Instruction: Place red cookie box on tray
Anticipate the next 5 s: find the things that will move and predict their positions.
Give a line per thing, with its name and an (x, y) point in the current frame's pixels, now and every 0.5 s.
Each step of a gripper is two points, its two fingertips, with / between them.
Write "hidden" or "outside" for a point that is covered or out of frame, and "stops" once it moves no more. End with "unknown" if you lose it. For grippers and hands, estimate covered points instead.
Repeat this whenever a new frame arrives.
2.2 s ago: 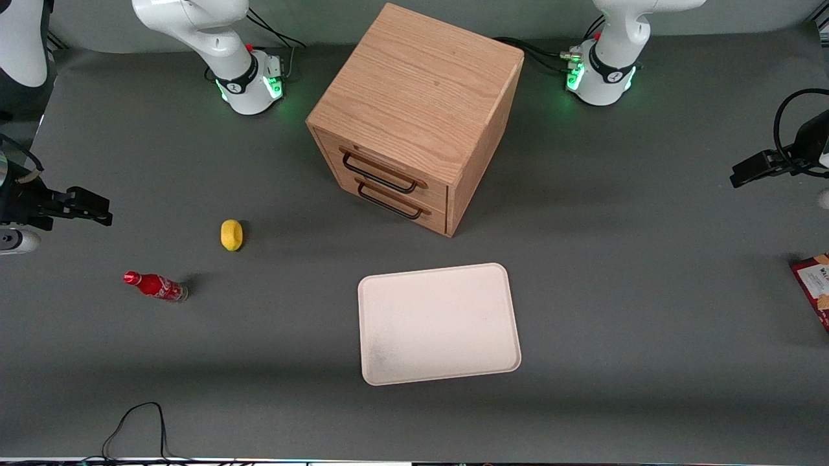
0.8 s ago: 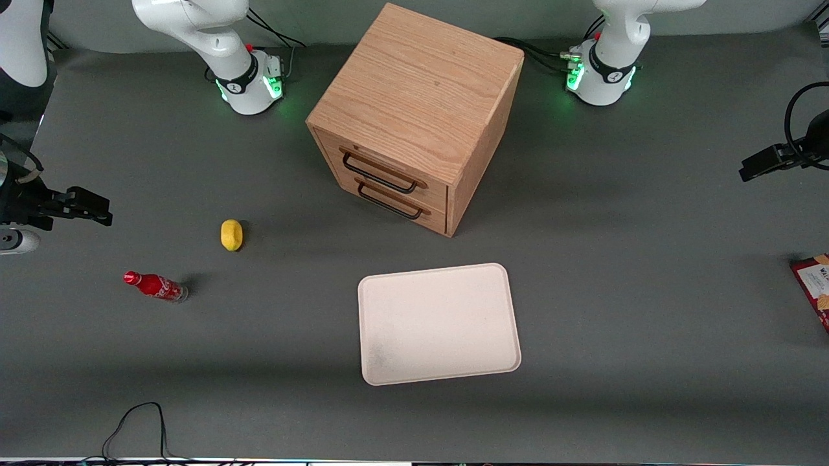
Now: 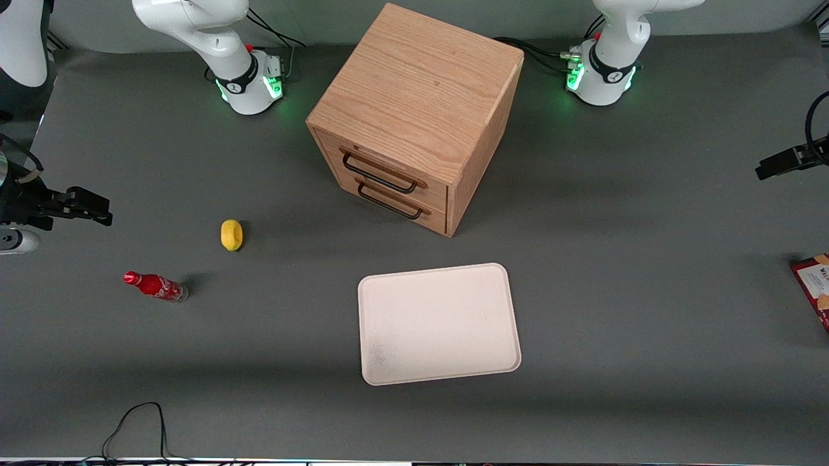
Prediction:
gripper: (762, 174)/(817, 160) outside outside outside outside outside outside outside outside outside outside

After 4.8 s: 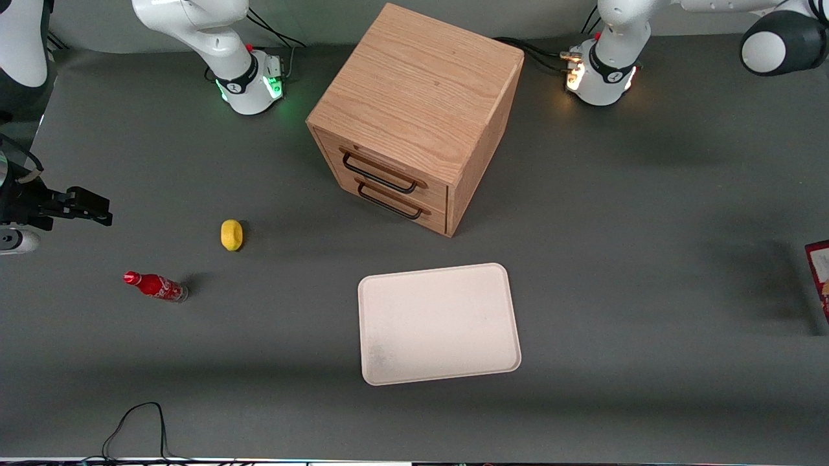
red cookie box: (828, 286) hidden (825, 201) (722, 216) (568, 241) (513, 280) (505, 311) (501, 317) stops
gripper: outside outside outside (727, 215)/(728, 214) (566, 237)/(568, 236) (507, 277)/(508, 277) (505, 305)/(506, 305) (501, 313)/(502, 313) (497, 315)/(506, 314) (484, 315)/(521, 312) (484, 315)/(521, 312)

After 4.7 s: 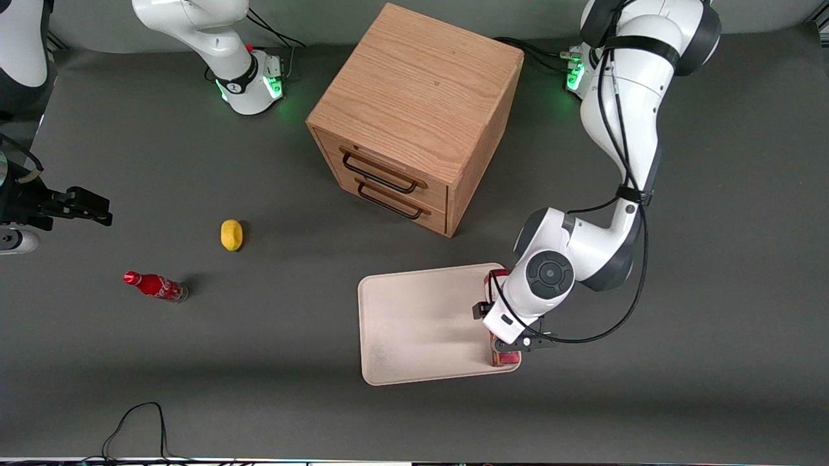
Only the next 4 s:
gripper: (484, 315)/(521, 312) (484, 316)/(522, 312) (509, 302)/(550, 300) (626, 261)/(672, 260) (703, 236)/(752, 230) (723, 222)/(776, 214) (712, 208)/(766, 199) (724, 181)/(780, 172) (722, 181)/(778, 173)

